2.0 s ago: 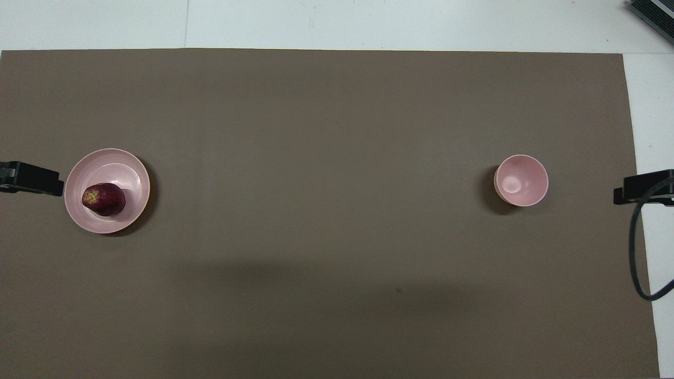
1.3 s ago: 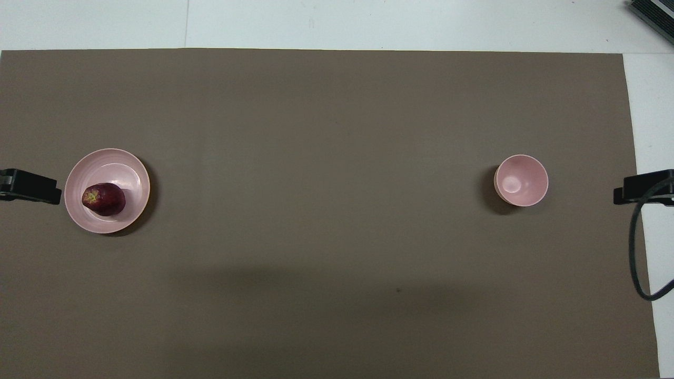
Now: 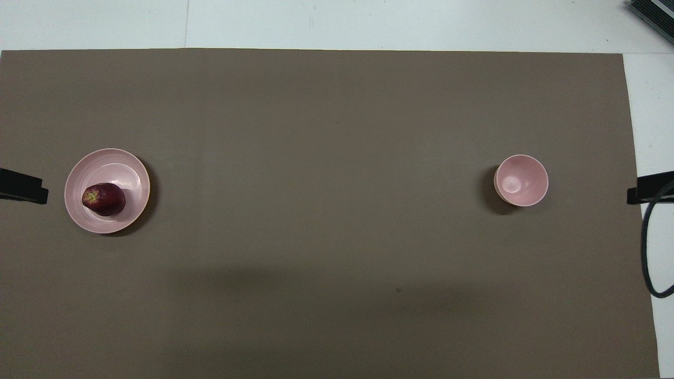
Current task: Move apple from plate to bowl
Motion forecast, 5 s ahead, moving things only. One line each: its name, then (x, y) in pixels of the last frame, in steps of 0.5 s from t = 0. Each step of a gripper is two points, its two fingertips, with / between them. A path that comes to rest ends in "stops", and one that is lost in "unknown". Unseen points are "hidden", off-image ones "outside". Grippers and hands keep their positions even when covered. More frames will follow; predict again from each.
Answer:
dark red apple: (103, 199) (103, 199) (103, 199) (103, 199) (103, 199) (103, 199) (102, 199) (106, 196) (127, 186) (214, 195) (245, 198)
robot's left gripper: (36, 195)/outside (29, 191)/outside (51, 183)/outside (57, 184)/(5, 178) (87, 186)/(42, 181) (99, 192)/(59, 186) (108, 197)/(71, 192) (108, 194)/(78, 189) (135, 186)/(104, 179) (222, 193)/(192, 190) (287, 193)/(259, 194)
robot's right gripper: outside/(633, 197) outside/(632, 199) outside/(631, 201) outside/(630, 202) outside/(628, 204) outside/(627, 205) outside/(627, 205) outside/(627, 205) (656, 209)/(598, 200) (589, 204)/(541, 182) (527, 208)/(494, 166)

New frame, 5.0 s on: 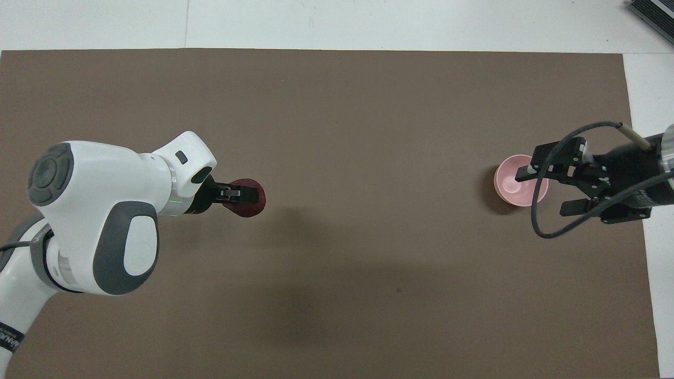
dark red apple: (244, 198) (319, 193) (372, 189) (392, 189) (414, 189) (420, 187) stops
robot's left gripper: (286, 193)/(257, 194) (353, 189)/(324, 193) (397, 193)/(366, 196) (419, 195)/(385, 196) (431, 191)/(396, 193) (431, 191)/(396, 193) (430, 189)/(395, 192) stops
robot's right gripper: (528, 208)/(495, 167) (484, 199)/(463, 146) (456, 200)/(440, 147) (432, 203)/(416, 152) (429, 206)/(412, 155) (428, 206)/(412, 155) (426, 206)/(411, 154) (426, 204)/(411, 151) (422, 209)/(406, 155) (412, 212)/(396, 164) (416, 211)/(400, 163)

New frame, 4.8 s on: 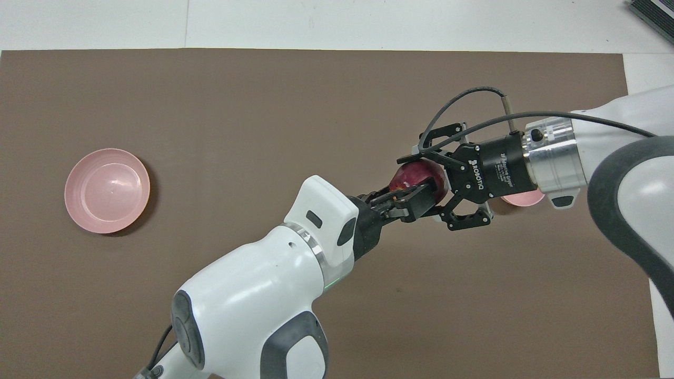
dark red apple: (418, 183) (418, 183) (421, 182) (426, 181) (440, 186) (491, 207) (530, 197) (538, 197) (534, 196) (530, 193) (529, 189)
robot's left gripper: (430, 185)/(395, 190) (429, 184)/(395, 189) (431, 185)/(393, 190) (436, 196)/(391, 201) (400, 193)/(358, 203) (311, 191)/(270, 198) (266, 177)/(222, 180) (174, 151)/(123, 149) (59, 171)/outside (46, 185)/outside (27, 188)/outside
robot's right gripper: (415, 212)/(399, 164) (417, 208)/(403, 164) (417, 208)/(403, 164) (427, 205)/(414, 161) (469, 218)/(451, 179) (514, 215)/(487, 190) (545, 192)/(512, 187) (550, 195)/(519, 193) (546, 193)/(515, 191) (543, 190)/(512, 189) (543, 186)/(513, 185)

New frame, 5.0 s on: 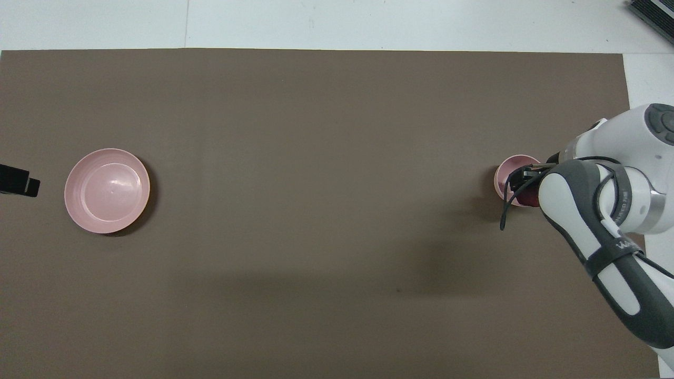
dark red apple: (529, 189) (524, 184) (519, 183) stops
robot's left gripper: (27, 188)/outside (17, 192)/outside stops
robot's right gripper: (543, 186)/(513, 185) (540, 181)/(509, 180) (535, 182)/(505, 182) (532, 185)/(503, 184) (538, 181)/(502, 179) (559, 165)/(518, 163) (602, 168)/(554, 165) (655, 190)/(599, 187) outside/(633, 202) stops

